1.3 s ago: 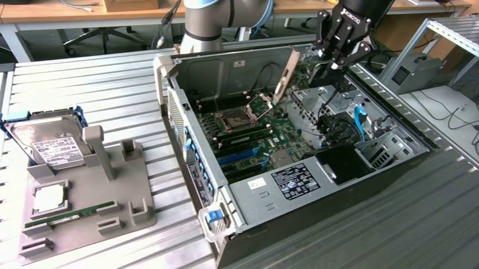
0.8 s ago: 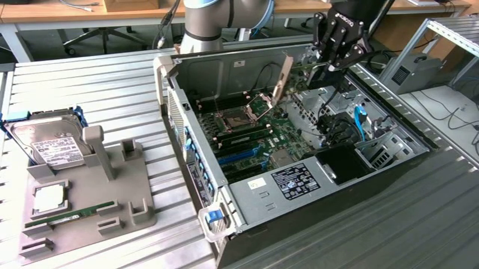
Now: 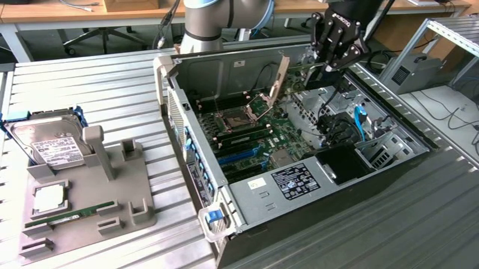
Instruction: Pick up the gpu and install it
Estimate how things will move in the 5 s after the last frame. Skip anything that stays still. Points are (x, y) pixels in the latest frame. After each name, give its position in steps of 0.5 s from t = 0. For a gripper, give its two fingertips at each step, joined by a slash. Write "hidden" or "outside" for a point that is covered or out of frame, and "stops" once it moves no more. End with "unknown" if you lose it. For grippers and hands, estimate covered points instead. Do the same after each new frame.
graphics card with metal bracket: (306, 79) (303, 80) (299, 80) (296, 81) (293, 81) (290, 82) (289, 82) (285, 83) (281, 83) stops
gripper: (318, 69)/(323, 74) (313, 70)/(318, 75) (311, 70)/(316, 76) (307, 71)/(312, 77) (304, 71)/(309, 77) (301, 72)/(306, 78) (301, 72)/(306, 78) (298, 72)/(303, 78) (292, 73)/(297, 80) stops

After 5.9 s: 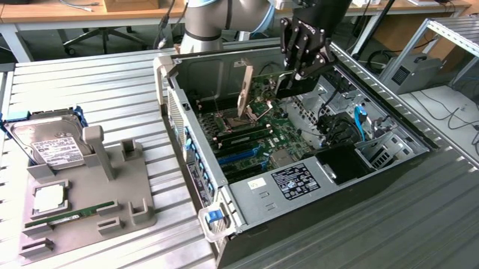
graphics card with metal bracket: (277, 87) (277, 90) (276, 91) (275, 93) (275, 94) (275, 95) (274, 97) (274, 98) stops
gripper: (288, 77)/(293, 83) (288, 79)/(292, 85) (287, 81)/(292, 87) (287, 82)/(291, 88) (286, 83)/(291, 89) (285, 85)/(290, 91) (285, 87)/(289, 93) (284, 88)/(289, 94) stops

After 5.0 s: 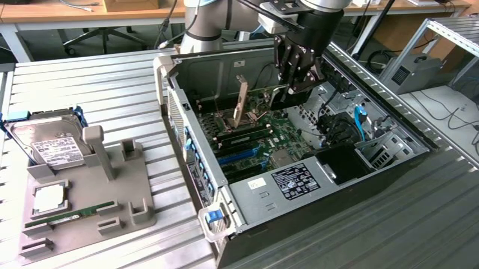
graphics card with metal bracket: (272, 100) (272, 101) (272, 101) (271, 102) (271, 103) (270, 106) (269, 109) (268, 112) (266, 116) (265, 119) (265, 120)
gripper: (282, 90)/(287, 96) (282, 90)/(286, 96) (282, 90)/(286, 96) (282, 91)/(286, 97) (281, 93)/(285, 99) (280, 95)/(284, 101) (279, 99)/(283, 105) (277, 102)/(281, 109) (276, 106)/(280, 112) (275, 109)/(279, 115) (274, 110)/(278, 116)

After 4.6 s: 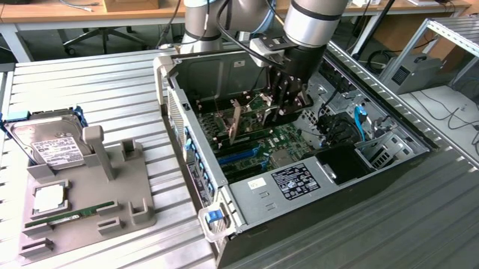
graphics card with metal bracket: (265, 120) (264, 120) (264, 120) (264, 121) (264, 121) (261, 122) (258, 122) (255, 123) stops
gripper: (275, 109)/(278, 115) (274, 110)/(278, 116) (274, 111)/(278, 117) (274, 111)/(278, 117) (274, 111)/(278, 117) (270, 112)/(274, 118) (268, 112)/(271, 119) (265, 113)/(269, 119) stops

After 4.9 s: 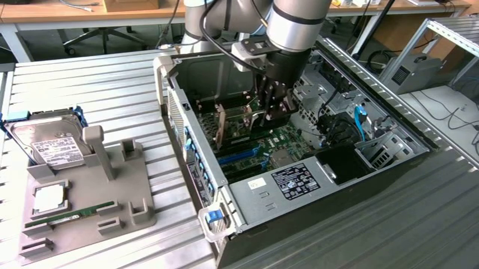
graphics card with metal bracket: (252, 125) (252, 126) (251, 127) (251, 128) (251, 129) (251, 131) (250, 132) (250, 132) stops
gripper: (262, 115)/(266, 121) (262, 116)/(265, 122) (261, 116)/(265, 123) (261, 117)/(265, 123) (261, 118)/(265, 124) (261, 119)/(264, 125) (260, 120)/(263, 127) (260, 121)/(264, 127) (261, 123)/(265, 130) stops

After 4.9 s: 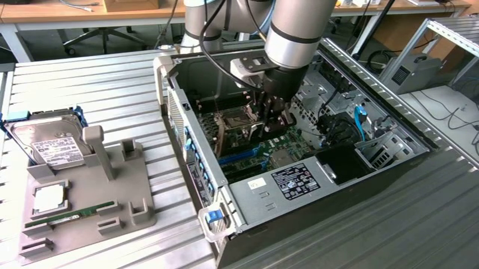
graphics card with metal bracket: (251, 135) (250, 136) (249, 136) (249, 137) (248, 137) (247, 137) (246, 138) (245, 138) stops
gripper: (261, 125)/(265, 132) (260, 126)/(264, 132) (260, 126)/(264, 132) (259, 126)/(262, 133) (258, 127)/(262, 133) (258, 127)/(261, 133) (257, 127)/(260, 133) (256, 127)/(259, 134) (254, 128)/(258, 134) stops

